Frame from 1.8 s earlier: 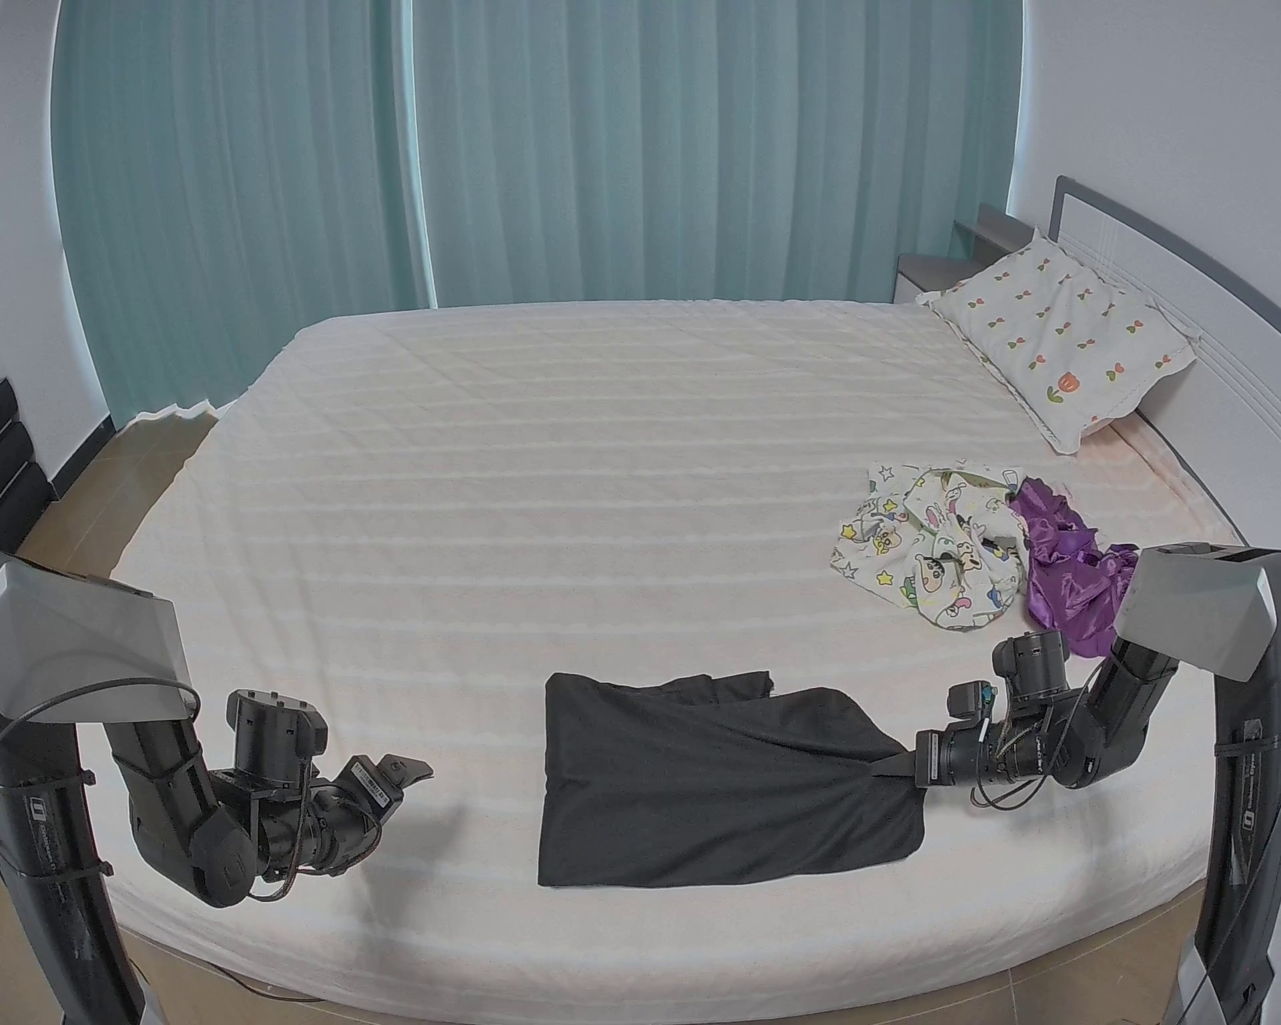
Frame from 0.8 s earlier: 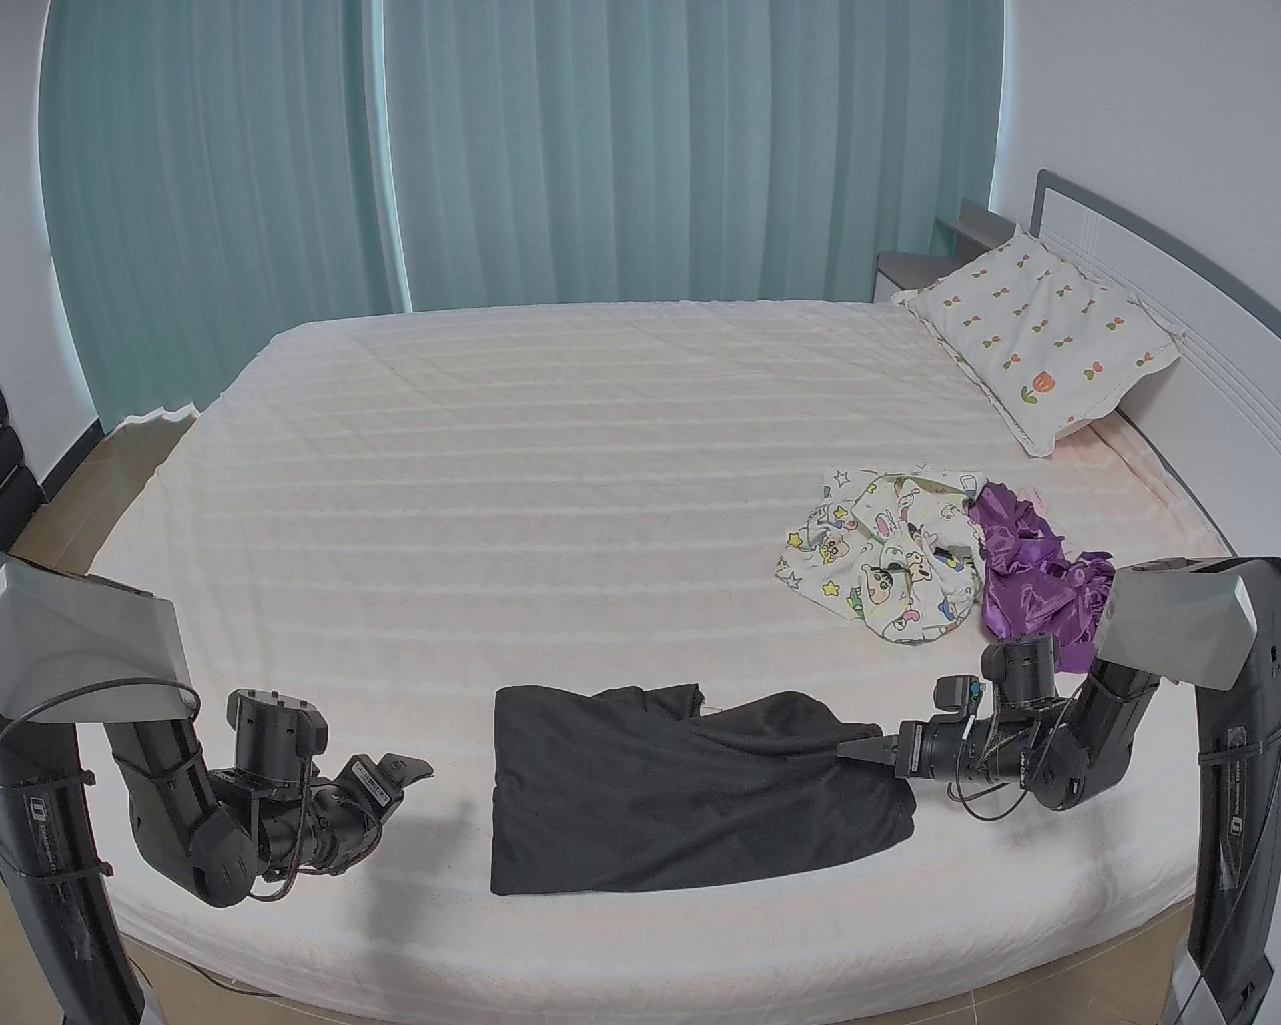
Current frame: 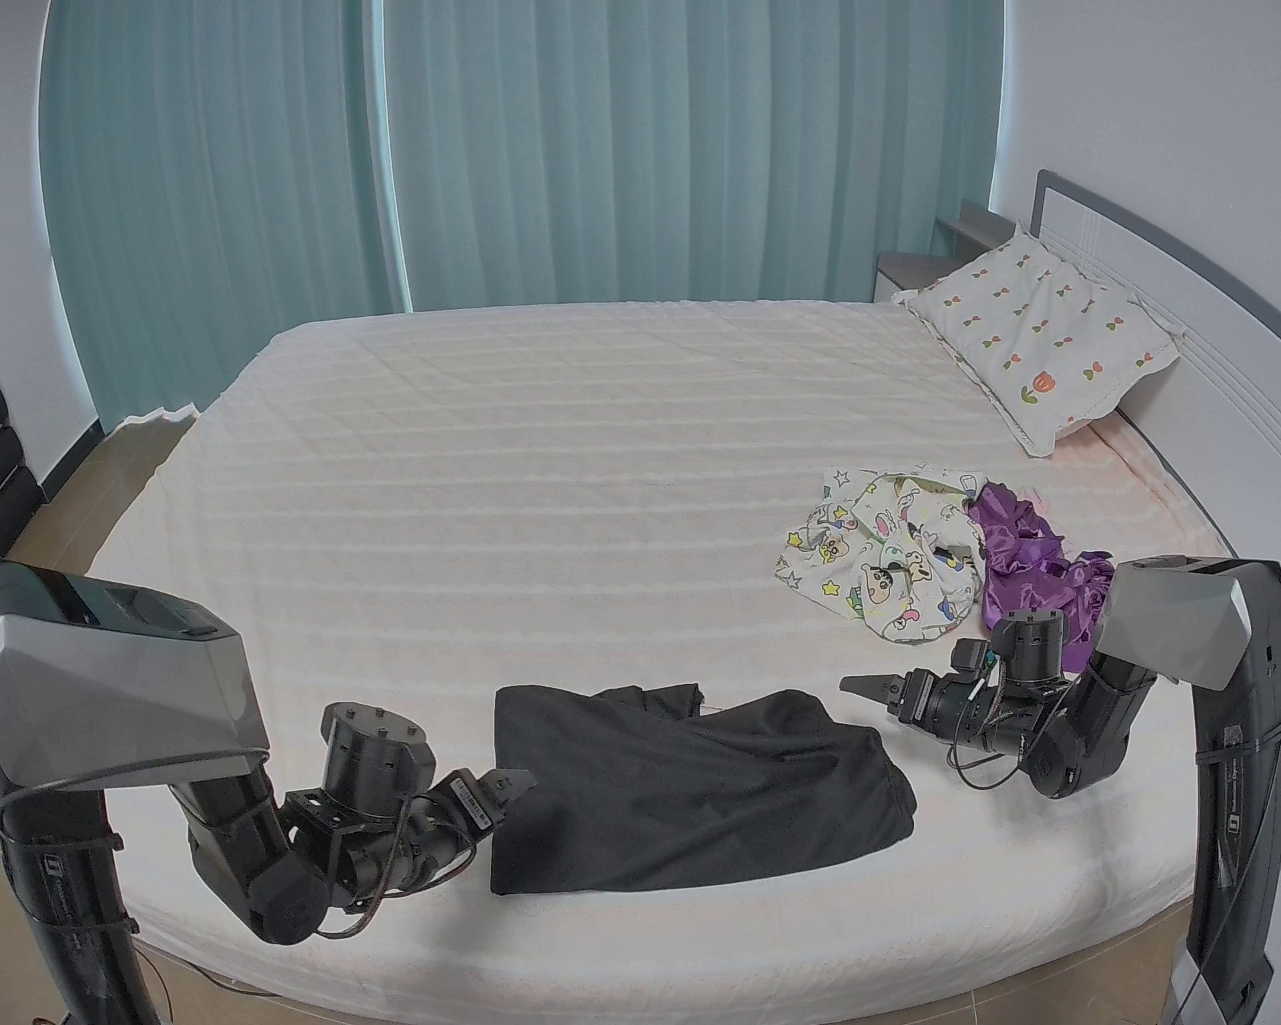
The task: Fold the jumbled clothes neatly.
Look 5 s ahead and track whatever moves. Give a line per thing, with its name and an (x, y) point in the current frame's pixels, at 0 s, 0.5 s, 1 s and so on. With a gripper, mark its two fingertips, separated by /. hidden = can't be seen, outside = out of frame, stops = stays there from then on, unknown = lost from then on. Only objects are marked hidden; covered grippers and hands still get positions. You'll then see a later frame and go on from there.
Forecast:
dark grey shorts: (686, 791) (686, 791) (686, 791) (686, 791) (684, 790) (669, 788) (655, 786) (635, 785) (604, 786) (574, 787) (567, 792)
robot's left gripper: (453, 832)/(524, 779) (472, 822)/(548, 776) (483, 797)/(563, 763) (494, 792)/(574, 759) (493, 792)/(573, 758) (525, 778)/(531, 775) (494, 772)/(499, 769) (458, 763)/(463, 760) (431, 759)/(436, 756) (396, 753)/(400, 750) (372, 757)/(376, 753)

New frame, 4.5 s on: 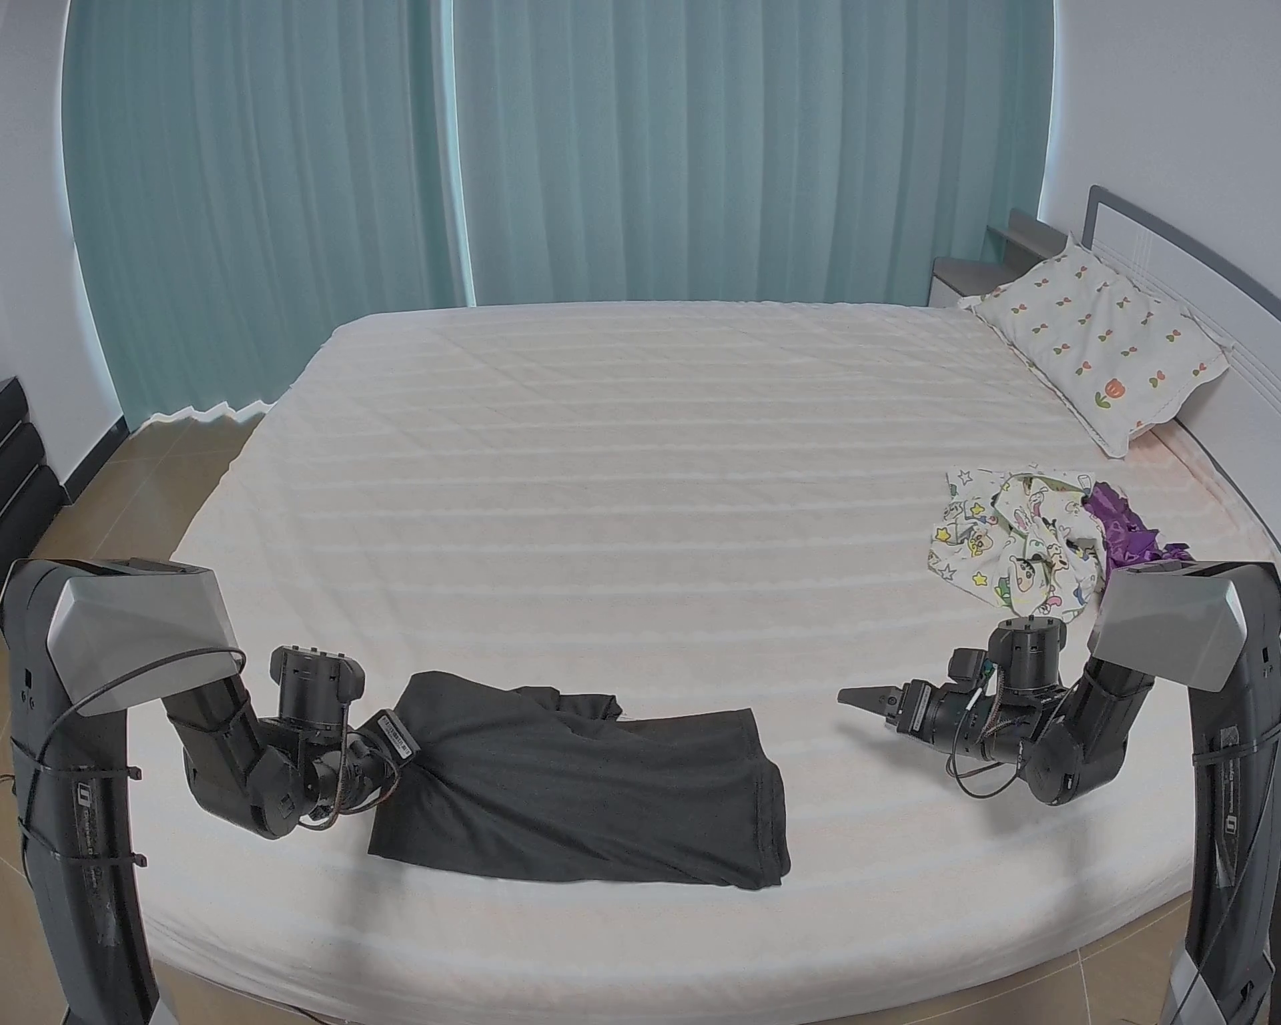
dark grey shorts: (574, 787) (567, 792) (560, 797) stops
robot's left gripper: (396, 753)/(400, 750) (372, 757)/(376, 753) (354, 778)/(392, 742) (336, 774)/(393, 719) (364, 782)/(431, 733) (350, 771)/(418, 722) (274, 715)/(340, 661) (182, 708)/(241, 651) (85, 763)/(130, 731) (32, 827)/(93, 848) (22, 827)/(103, 862)
robot's right gripper: (842, 693)/(889, 715) (843, 694)/(889, 716) (844, 693)/(891, 715) (844, 693)/(891, 715) (844, 693)/(891, 715) (846, 659)/(896, 679) (899, 581)/(952, 608) (1025, 540)/(1070, 567) (1175, 695)/(1204, 684) (1187, 890)/(1242, 828) (1207, 860)/(1272, 817)

